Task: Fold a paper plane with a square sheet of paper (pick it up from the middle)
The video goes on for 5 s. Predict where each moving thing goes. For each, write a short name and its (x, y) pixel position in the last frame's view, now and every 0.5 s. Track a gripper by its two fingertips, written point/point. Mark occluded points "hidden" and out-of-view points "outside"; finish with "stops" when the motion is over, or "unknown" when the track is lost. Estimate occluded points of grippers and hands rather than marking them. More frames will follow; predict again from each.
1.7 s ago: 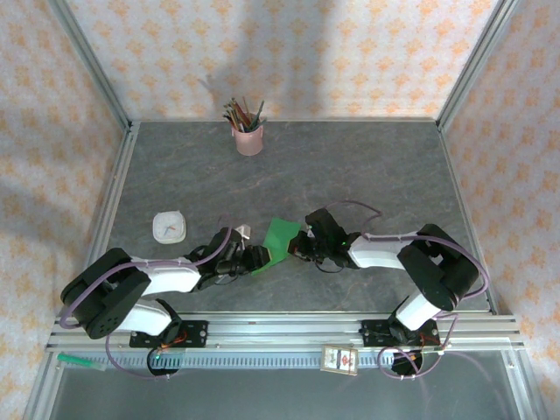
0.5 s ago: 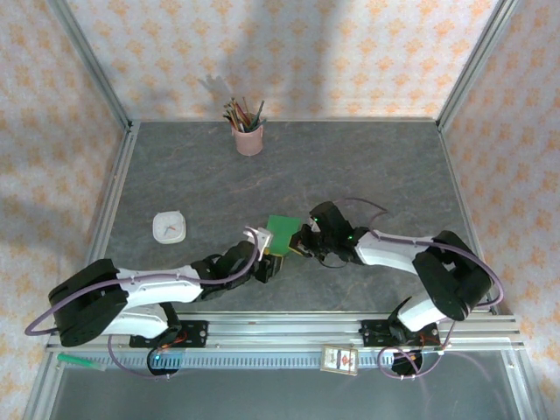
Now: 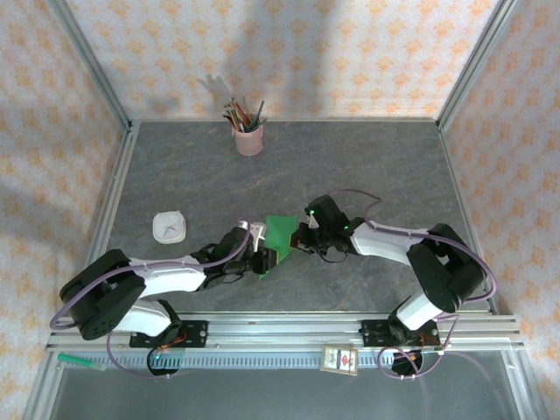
robot's left gripper: (273, 255)/(278, 256) (268, 243)/(284, 253) (265, 242)/(280, 252) (270, 243)/(278, 249) (273, 245)/(275, 246) (277, 245)/(277, 246) (284, 250)/(285, 250) (284, 255)/(284, 255) (283, 256)/(283, 256) stops
robot's right gripper: (291, 245)/(291, 245) (286, 241)/(286, 241) (283, 239)/(283, 239) (283, 239)/(283, 239) (284, 239)/(284, 239) (288, 232)/(292, 236) (305, 227)/(310, 231) (307, 233)/(313, 236) (307, 234)/(312, 237) (305, 235)/(310, 237) (292, 237)/(297, 239)

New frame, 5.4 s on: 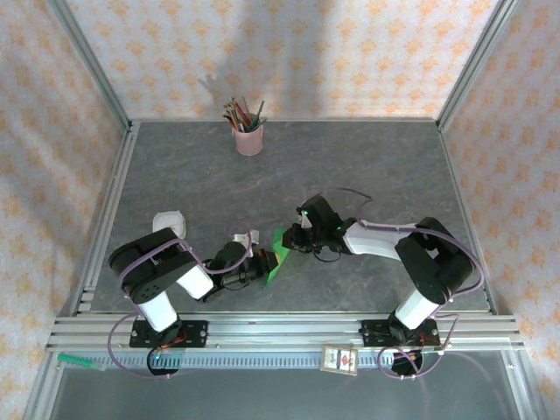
robot's left gripper: (280, 259)/(280, 258) (278, 258)/(279, 258) (278, 258)/(278, 258) (278, 258)/(278, 258) (276, 259)/(279, 258) (272, 259)/(277, 257) (268, 261)/(274, 259) (271, 262)/(271, 262) (267, 258)/(272, 256) (280, 262)/(281, 262) (279, 263)/(279, 263)

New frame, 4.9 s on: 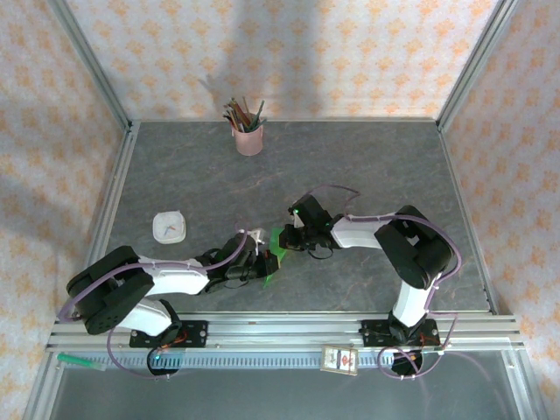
robot's left gripper: (279, 263)/(280, 262) (277, 264)/(278, 264) (274, 267)/(275, 267) (273, 268)/(273, 268) (278, 265)/(279, 265) (277, 270)/(278, 270) (275, 271)/(275, 271) (274, 272)/(274, 272) (270, 274)/(271, 274) (267, 279)/(268, 279) (263, 285)/(264, 285)

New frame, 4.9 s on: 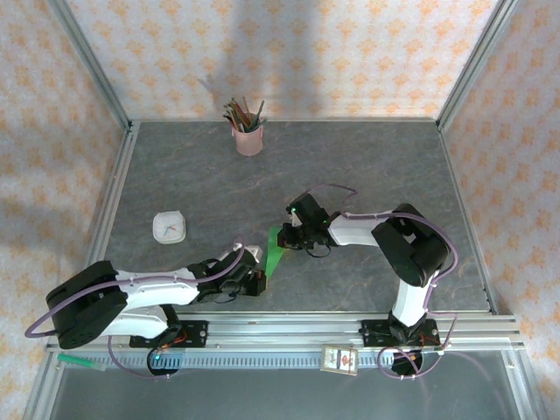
robot's left gripper: (265, 283)/(265, 283) (269, 279)/(269, 279) (265, 271)/(265, 271) (275, 268)/(275, 268) (276, 258)/(276, 258) (270, 269)/(270, 269) (267, 274)/(267, 274) (265, 285)/(265, 286) (275, 262)/(276, 262) (274, 265)/(274, 265) (271, 269)/(271, 269)

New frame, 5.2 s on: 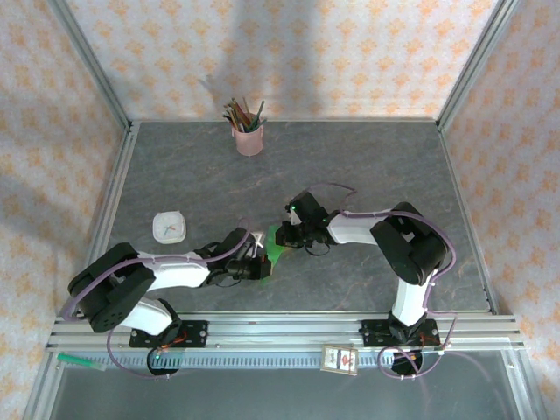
robot's left gripper: (271, 269)/(271, 269) (270, 270)/(271, 270) (270, 270)/(270, 270) (270, 270)/(270, 270) (270, 270)/(270, 270) (270, 270)/(270, 270) (270, 269)/(270, 269) (270, 267)/(270, 267) (270, 267)/(270, 267) (270, 267)/(271, 267) (268, 241)/(277, 240)
robot's right gripper: (278, 242)/(280, 242) (279, 240)/(282, 240) (279, 254)/(280, 254) (273, 256)/(274, 256) (271, 258)/(271, 258) (272, 255)/(273, 255) (274, 250)/(274, 250) (277, 240)/(278, 240) (281, 231)/(282, 232) (294, 214)/(295, 214) (305, 212)/(311, 213)

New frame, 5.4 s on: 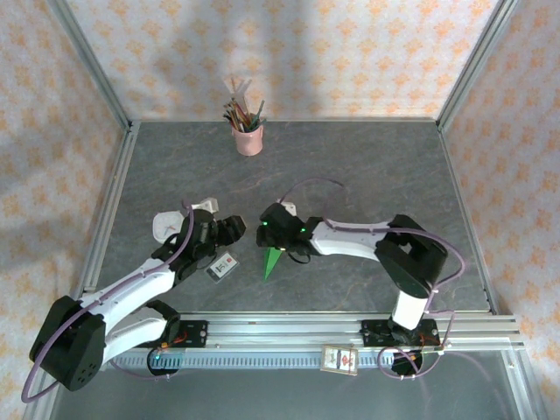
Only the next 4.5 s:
green paper sheet: (274, 246) (277, 246) (277, 245) (269, 237) (272, 232) (281, 240) stops
robot's left gripper: (230, 226)/(242, 221) (233, 233)/(245, 228) (235, 232)/(247, 227) (224, 222)/(236, 215) (233, 221)/(245, 213) (260, 228)/(272, 223) (267, 235)/(276, 231) (272, 232)/(282, 228) (272, 236)/(282, 233) (282, 233)/(286, 232)
robot's right gripper: (264, 236)/(284, 237) (277, 236)/(295, 237) (292, 238)/(294, 238) (267, 213)/(267, 213) (283, 223)/(283, 223) (291, 232)/(291, 232) stops

